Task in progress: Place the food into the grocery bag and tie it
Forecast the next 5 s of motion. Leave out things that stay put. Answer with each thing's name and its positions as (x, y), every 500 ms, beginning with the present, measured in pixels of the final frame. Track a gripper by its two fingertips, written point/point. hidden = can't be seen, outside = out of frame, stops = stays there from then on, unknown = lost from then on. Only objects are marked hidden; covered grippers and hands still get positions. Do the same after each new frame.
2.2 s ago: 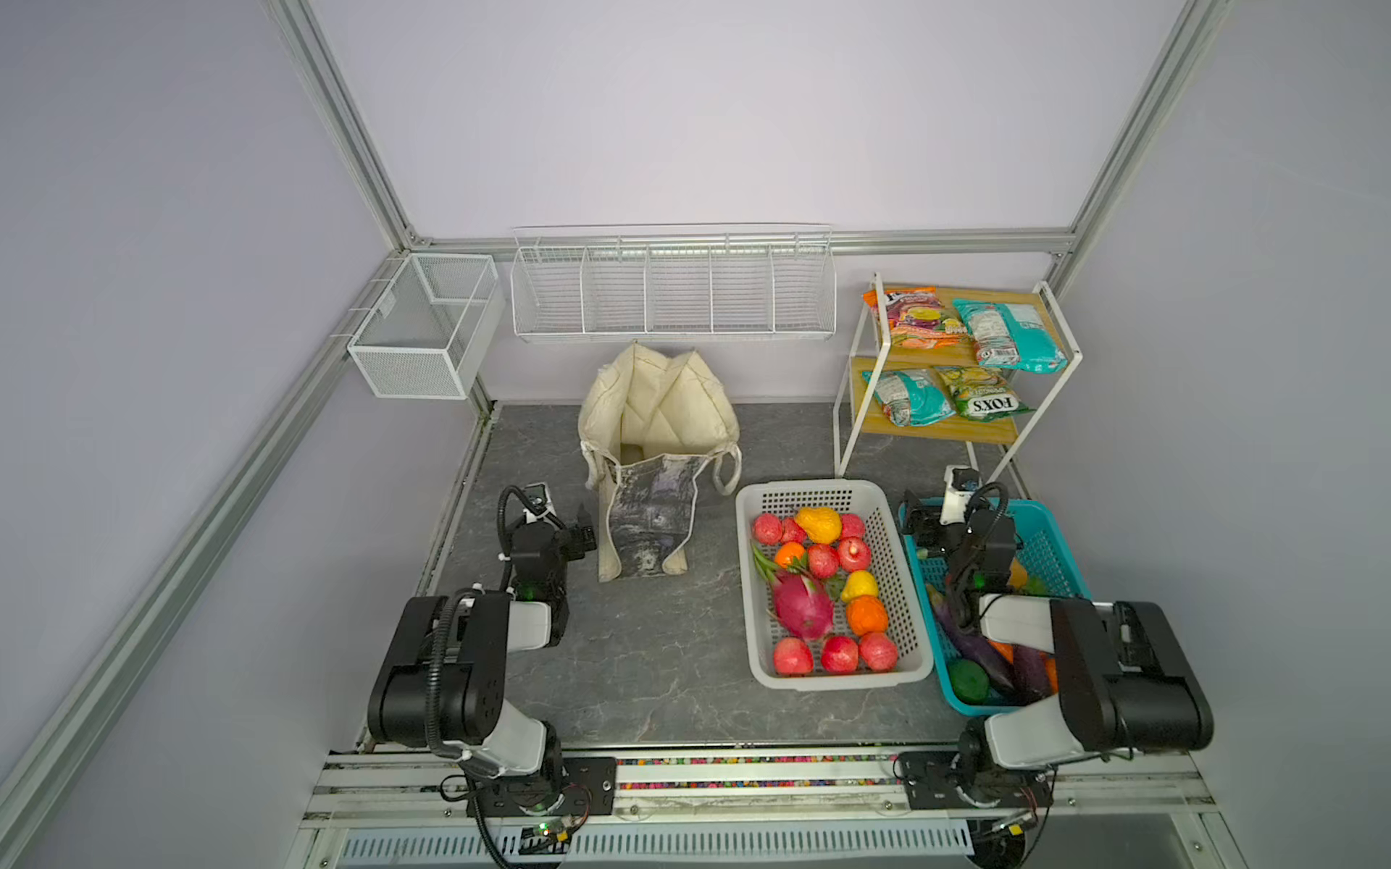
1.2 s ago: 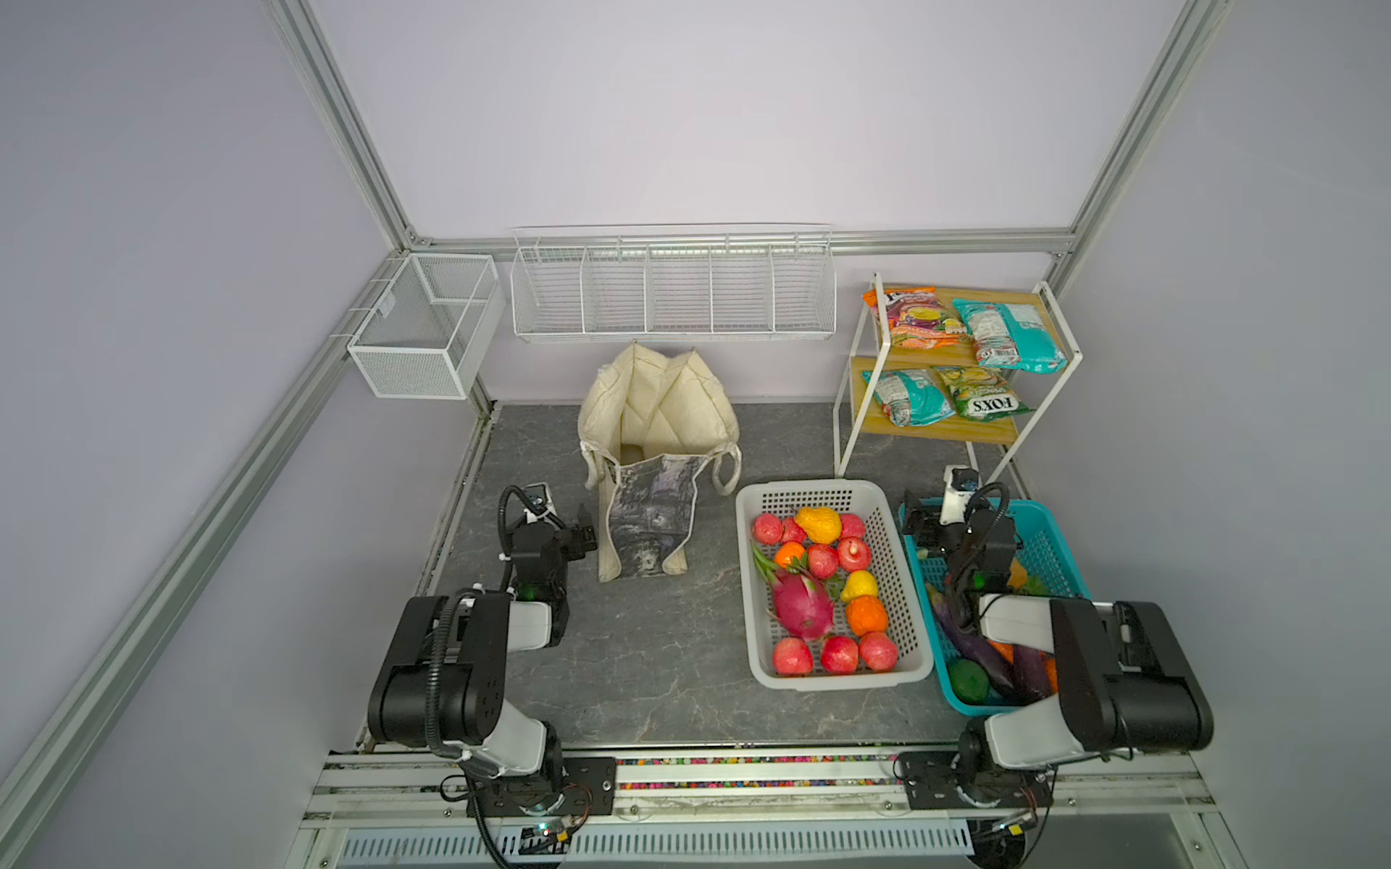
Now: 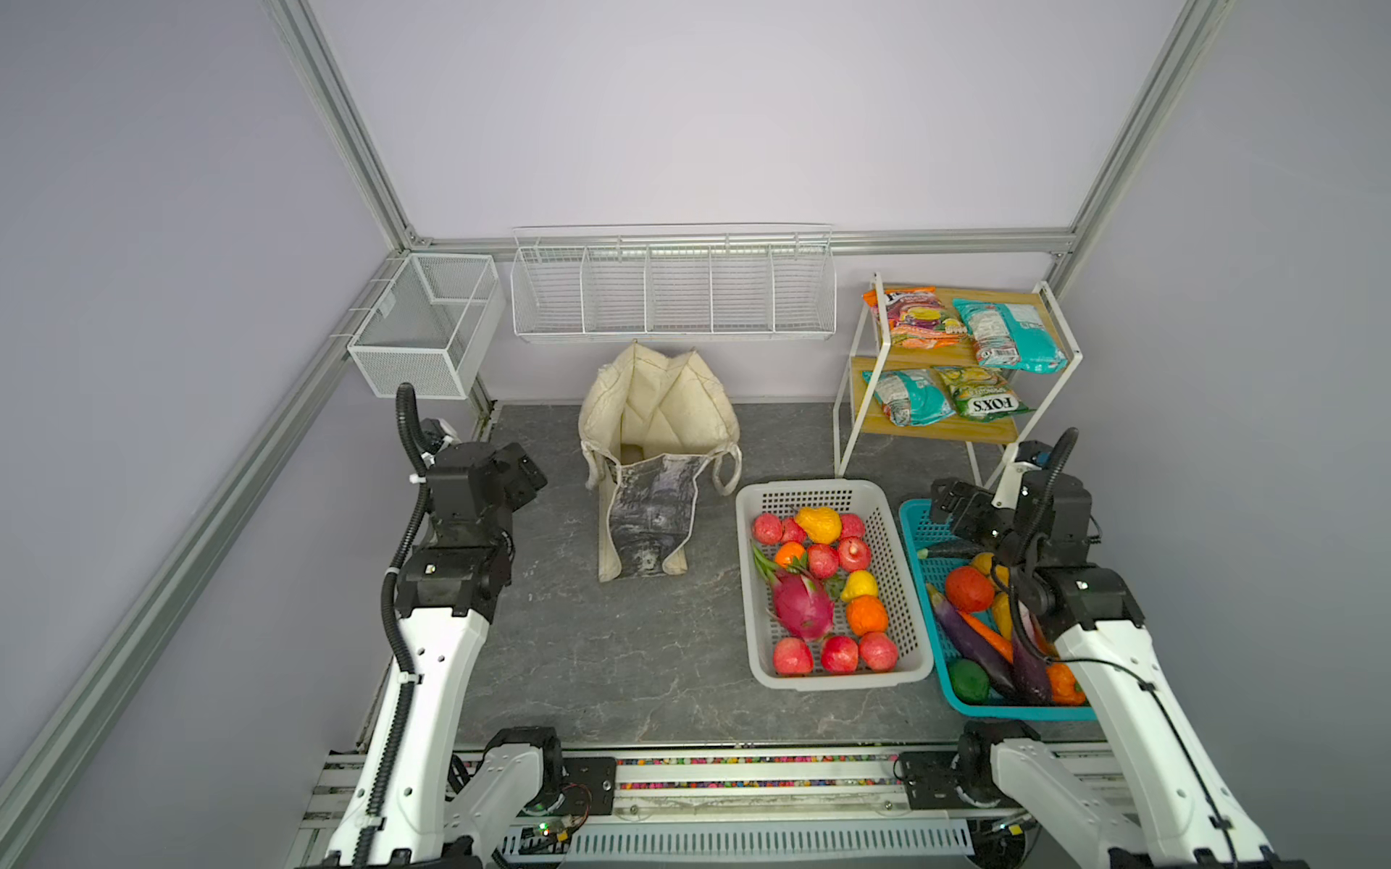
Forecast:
cream canvas tote bag: (656, 456) (656, 456) (657, 457) (648, 463) (639, 481) (639, 497) (647, 531) (658, 558) (653, 560) (646, 547) (648, 543)
robot's left gripper: (463, 485)/(517, 450) (534, 439)/(585, 410) (583, 445)/(608, 432) (584, 444)/(585, 443) (589, 450)/(591, 450) (585, 458)/(586, 457) (560, 510)/(562, 509) (570, 543)/(572, 542) (560, 541)/(589, 527) (518, 522)/(520, 521) (525, 519)/(527, 518)
robot's right gripper: (934, 484)/(988, 505) (809, 483)/(860, 490) (744, 461)/(793, 468) (716, 444)/(757, 452) (692, 425)/(731, 436) (701, 472)/(704, 473) (745, 487)/(748, 486) (755, 526)/(757, 525) (741, 531)/(745, 529) (770, 514)/(773, 513) (774, 510)/(776, 509)

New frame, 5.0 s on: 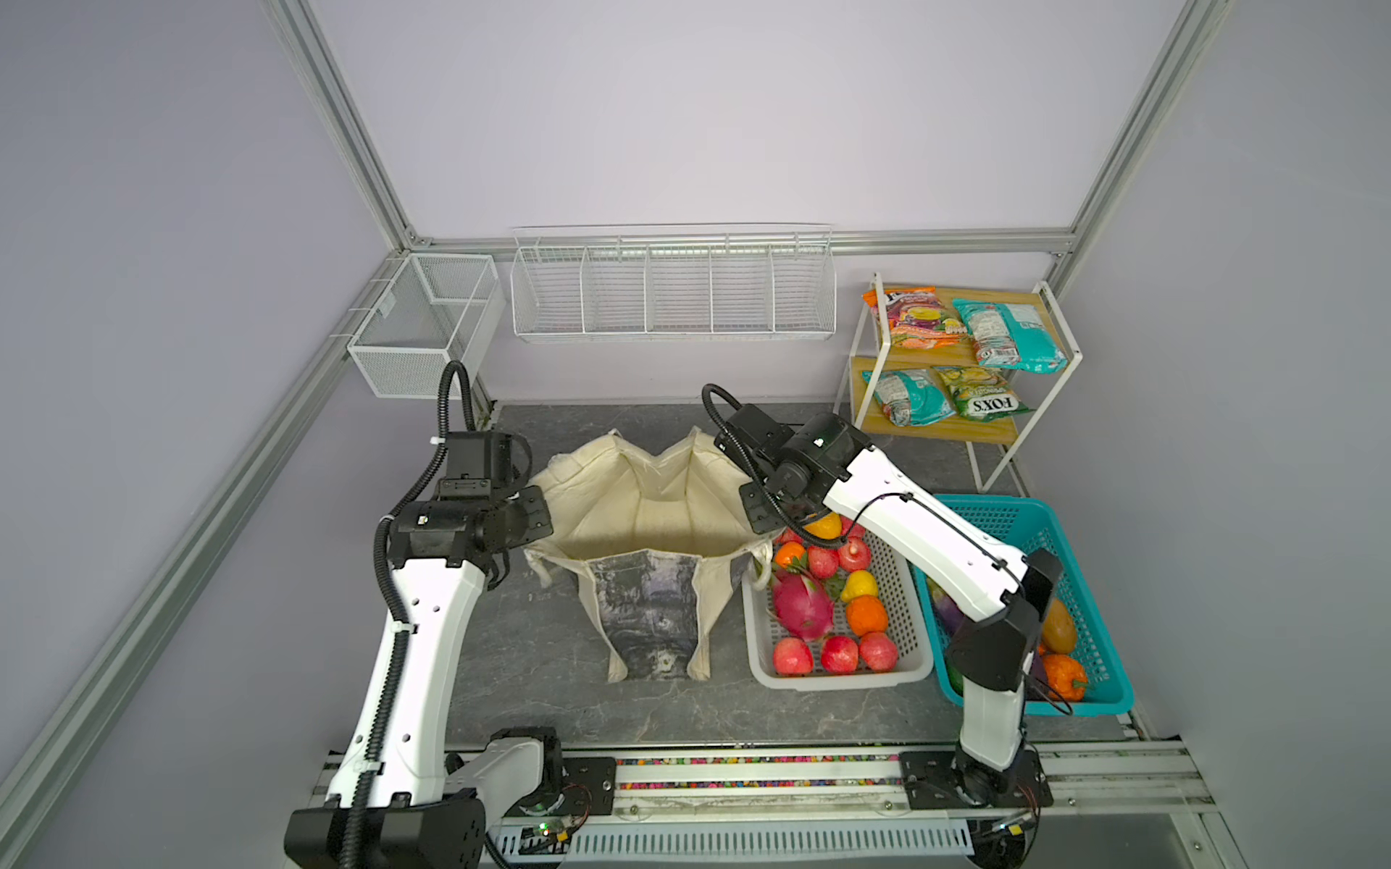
cream canvas tote bag: (648, 543) (646, 558) (632, 556) (624, 561) (639, 561) stops
robot's left gripper: (525, 519)/(527, 518) (555, 524)/(556, 523) (540, 528)/(542, 527) stops
robot's right gripper: (774, 510)/(776, 509) (711, 536)/(732, 528) (691, 523)/(696, 521) (676, 538)/(682, 536) (729, 540)/(748, 534) (713, 532)/(755, 519) (803, 551)/(865, 537) (808, 631)/(841, 591) (787, 624)/(813, 585) stops

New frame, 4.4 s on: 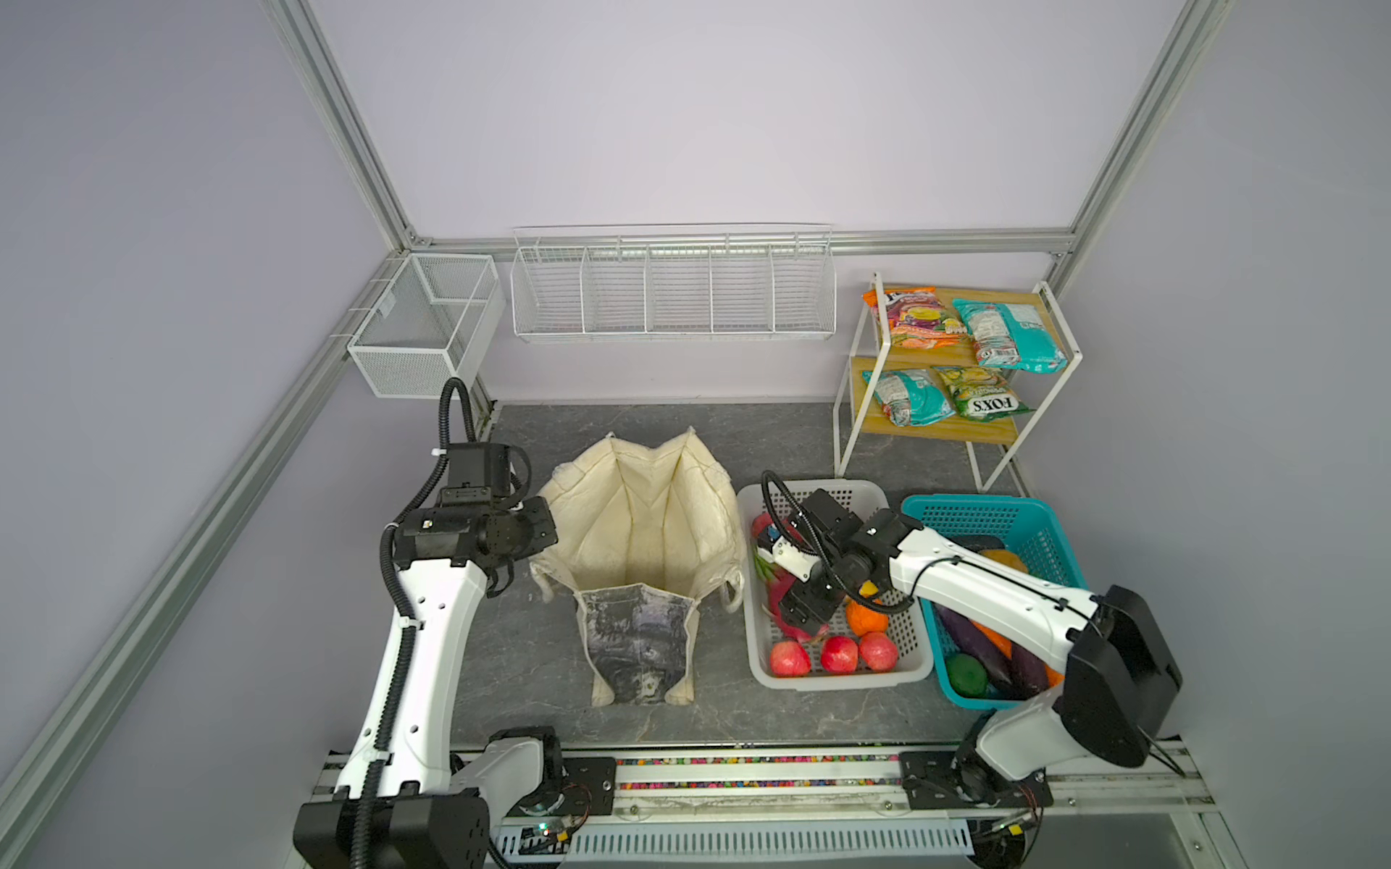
robot's right gripper: (786, 620)/(813, 583) (782, 619)/(810, 583) (778, 616)/(809, 582) (790, 590)/(829, 561) (796, 610)/(838, 586) (778, 586)/(821, 565) (777, 574)/(822, 555) (761, 584)/(806, 559) (756, 574)/(790, 546) (785, 569)/(820, 544) (757, 583)/(789, 558)

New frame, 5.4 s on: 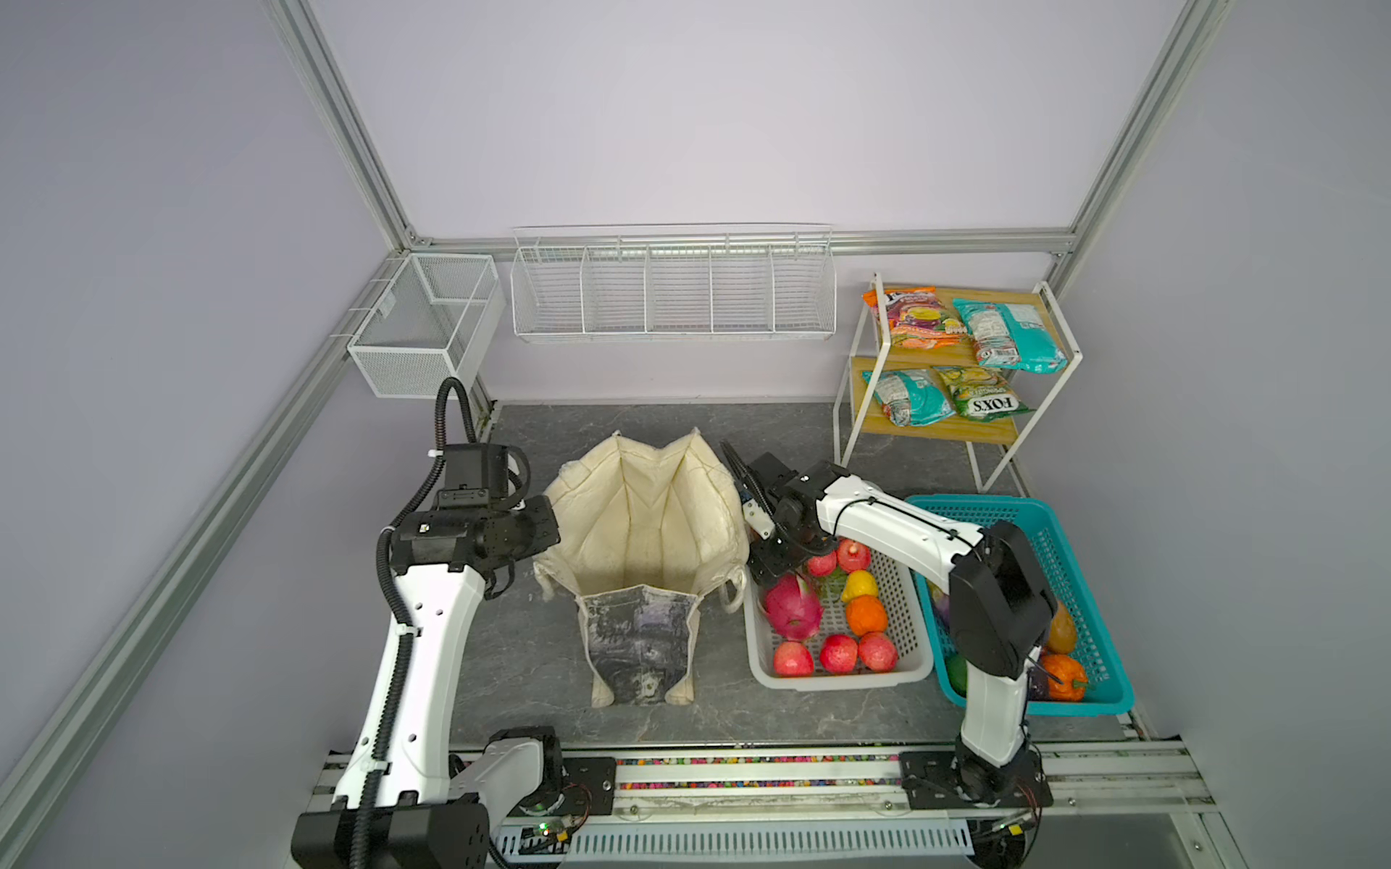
pink dragon fruit: (791, 602) (791, 602) (791, 602) (791, 602) (789, 602) (780, 595) (778, 591) (796, 584) (826, 519) (700, 511) (676, 526)
robot's right gripper: (757, 582)/(790, 559) (774, 567)/(820, 552) (777, 599)/(823, 599) (779, 596)/(824, 600) (784, 612)/(828, 619) (765, 608)/(806, 616) (766, 604)/(800, 609) (785, 599)/(822, 604) (819, 541)/(859, 539) (705, 540)/(742, 524) (661, 561)/(695, 544)

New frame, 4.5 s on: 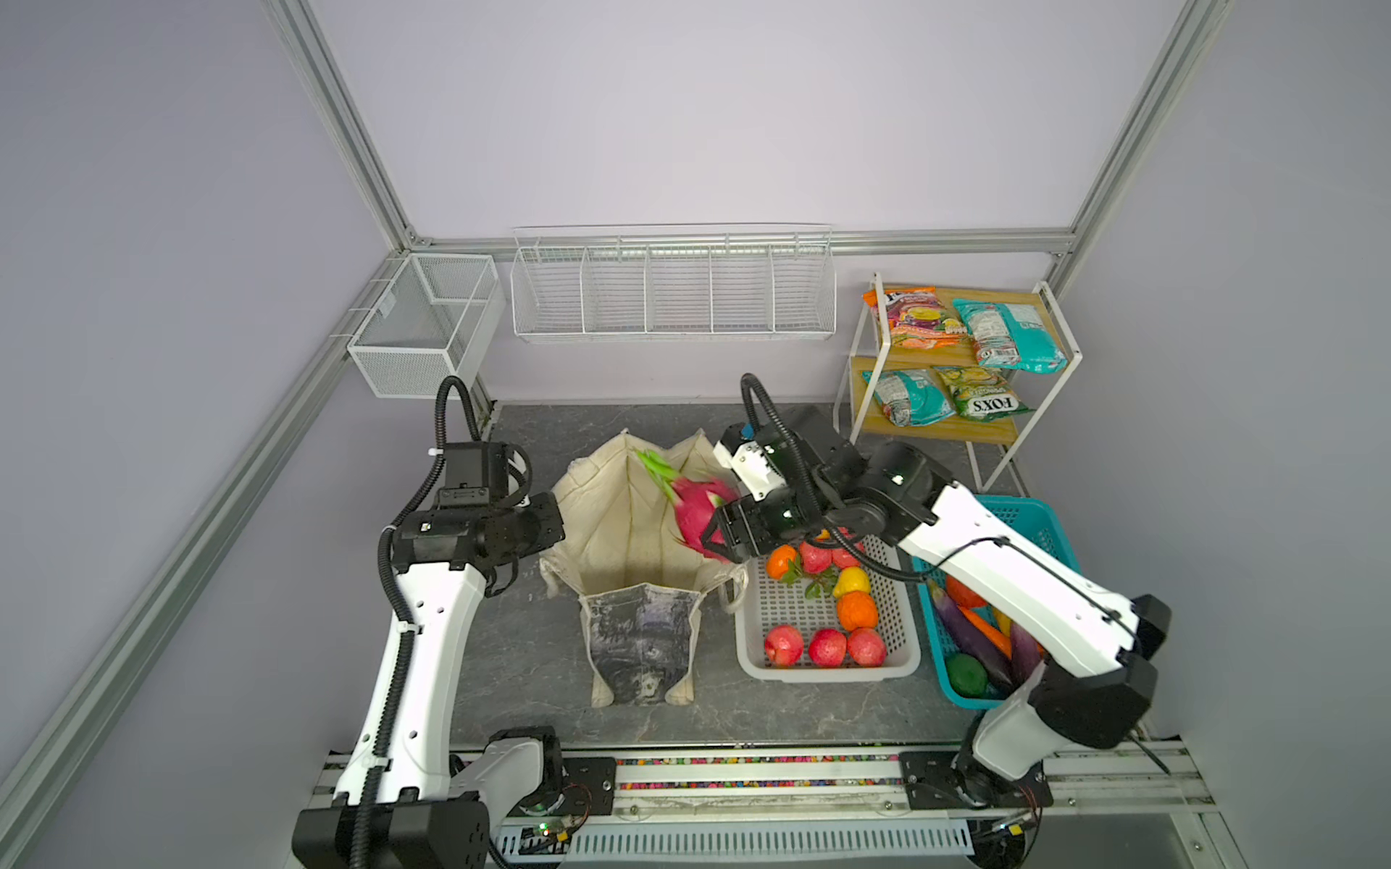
pink dragon fruit: (700, 511) (676, 526) (652, 542) (641, 559) (633, 576) stops
robot's right gripper: (705, 540)/(742, 524) (661, 562)/(695, 544) (655, 562)/(689, 543) (638, 584)/(673, 563) (636, 587)/(677, 558) (628, 534)/(673, 502) (733, 485)/(786, 459) (819, 551)/(874, 538) (823, 574)/(877, 564) (832, 609)/(885, 598) (823, 613)/(872, 602)

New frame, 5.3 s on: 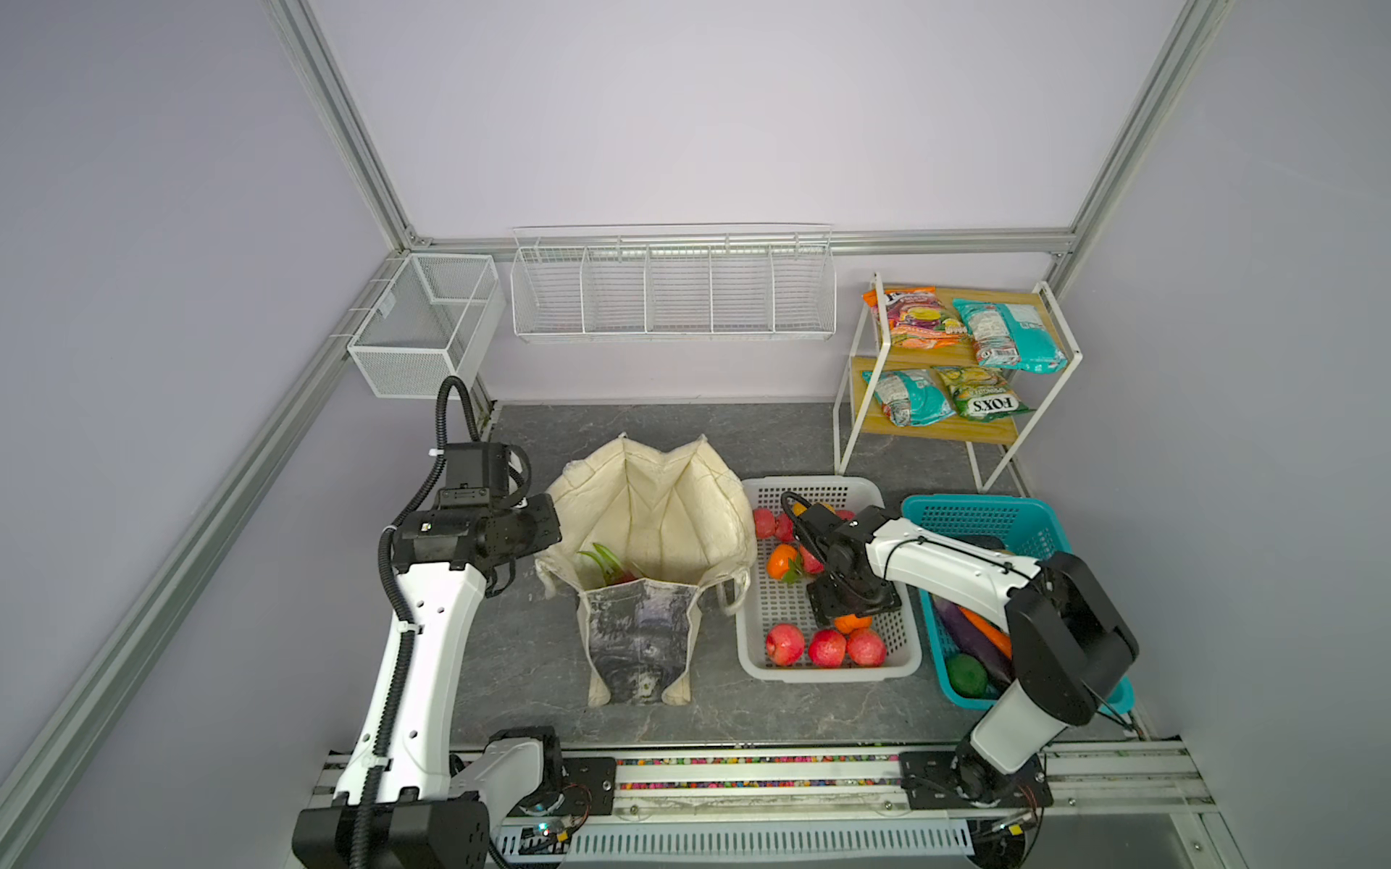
large orange: (852, 615) (853, 613) (856, 606) (825, 546) (743, 503) (645, 531) (638, 563) (642, 567) (655, 571) (674, 574) (674, 574)
robot's right gripper: (828, 619)/(877, 608) (824, 618)/(873, 607) (836, 611)/(871, 604) (825, 548)/(862, 542) (714, 484)/(747, 472) (625, 542)/(655, 526) (616, 570)/(644, 555) (611, 576)/(652, 553) (600, 554)/(642, 525) (670, 452)/(727, 422) (789, 520)/(846, 501)

